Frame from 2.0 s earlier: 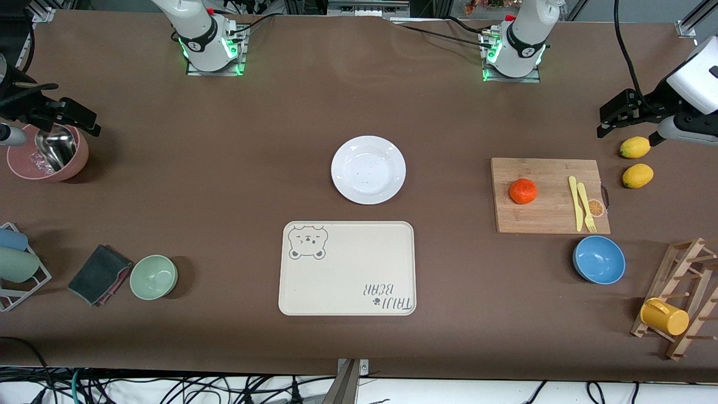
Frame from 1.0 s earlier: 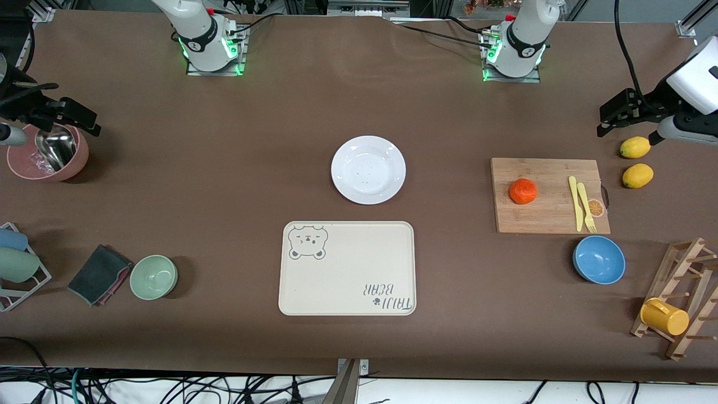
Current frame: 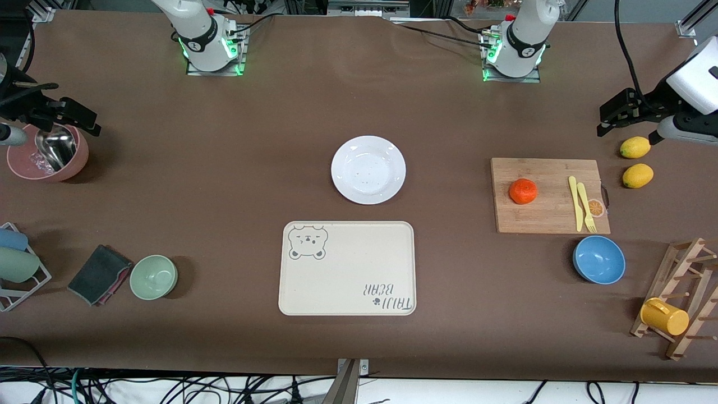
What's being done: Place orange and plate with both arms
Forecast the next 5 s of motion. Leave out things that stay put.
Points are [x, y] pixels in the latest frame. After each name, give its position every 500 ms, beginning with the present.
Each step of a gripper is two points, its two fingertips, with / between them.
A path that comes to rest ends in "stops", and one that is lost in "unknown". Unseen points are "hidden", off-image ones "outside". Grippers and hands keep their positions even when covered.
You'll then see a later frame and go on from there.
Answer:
robot's left gripper: [601, 132]/[648, 140] [601, 131]/[648, 139] [600, 130]/[647, 138] [601, 131]/[647, 138] [602, 131]/[649, 137] [612, 134]/[659, 139] [583, 155]/[623, 159] [554, 170]/[589, 173] [527, 177]/[557, 172] [516, 181]/[544, 176] [511, 191]/[538, 186]

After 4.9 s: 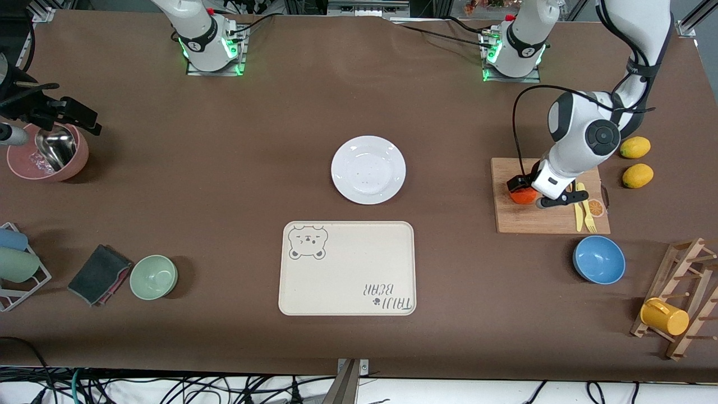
orange: [523, 191] [523, 191] [522, 195] [475, 183] [426, 168] [399, 164] [379, 166] [372, 169] stops
robot's left gripper: [512, 189]/[539, 184] [510, 192]/[536, 187] [512, 196]/[533, 193] [463, 180]/[486, 181] [411, 161]/[433, 162] [385, 159]/[406, 160] [363, 160]/[384, 160] [364, 168]/[385, 166] [374, 175]/[401, 171] [437, 179]/[467, 174] [514, 169]/[550, 169]
robot's right gripper: [54, 127]/[97, 131] [54, 127]/[97, 131] [54, 127]/[97, 131] [54, 127]/[97, 131] [54, 127]/[97, 131] [54, 126]/[97, 130] [54, 126]/[98, 130] [55, 126]/[98, 130] [55, 126]/[98, 130] [59, 123]/[102, 127] [121, 132]/[159, 131]

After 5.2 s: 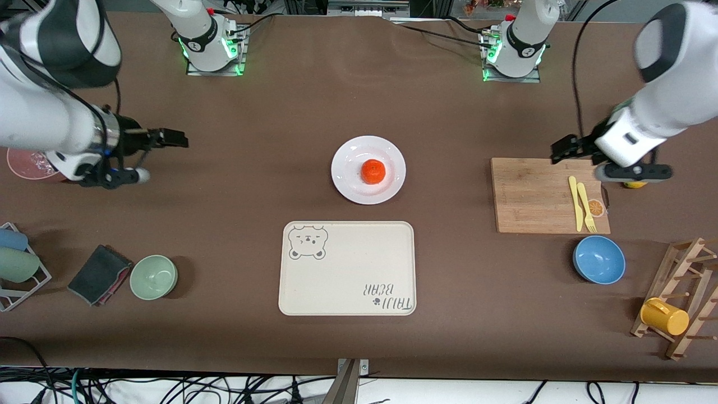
robot's left gripper: [554, 159]/[591, 160] [591, 139]/[632, 139] [603, 132]/[646, 131] [607, 130]/[651, 129] [604, 135]/[647, 133] [611, 136]/[654, 134] [615, 135]/[660, 133] stops
robot's right gripper: [152, 147]/[186, 144] [190, 166]/[220, 163] [230, 171]/[252, 170] [253, 177]/[270, 176] [263, 182]/[276, 180] [280, 183]/[291, 180] [312, 181]/[324, 173] [328, 179]/[342, 168] [334, 180]/[346, 169] [338, 180]/[349, 169] [349, 174]/[353, 170]

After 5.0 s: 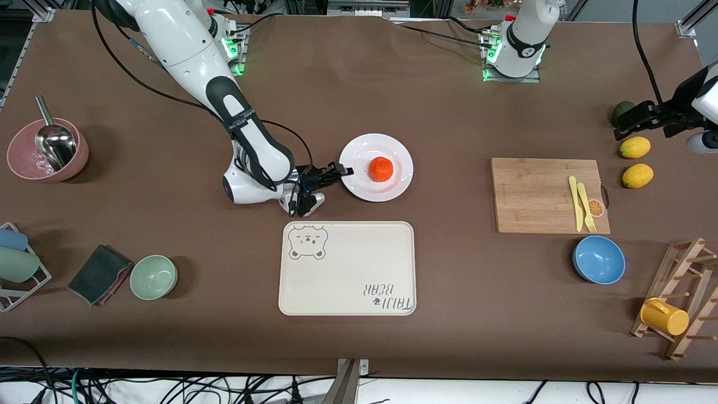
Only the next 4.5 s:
orange: [380, 169] [379, 182] [376, 195] [371, 227] [368, 260] stops
white plate: [376, 167] [370, 179] [364, 191] [360, 220] [358, 253] stops
robot's right gripper: [349, 174]/[353, 170] [350, 175]/[350, 175] [335, 195]/[335, 195] [322, 224]/[323, 224] [328, 250]/[328, 250] [326, 254]/[329, 253] [299, 249]/[317, 243] [243, 233]/[273, 223] [109, 200]/[150, 198] [20, 133]/[65, 135]

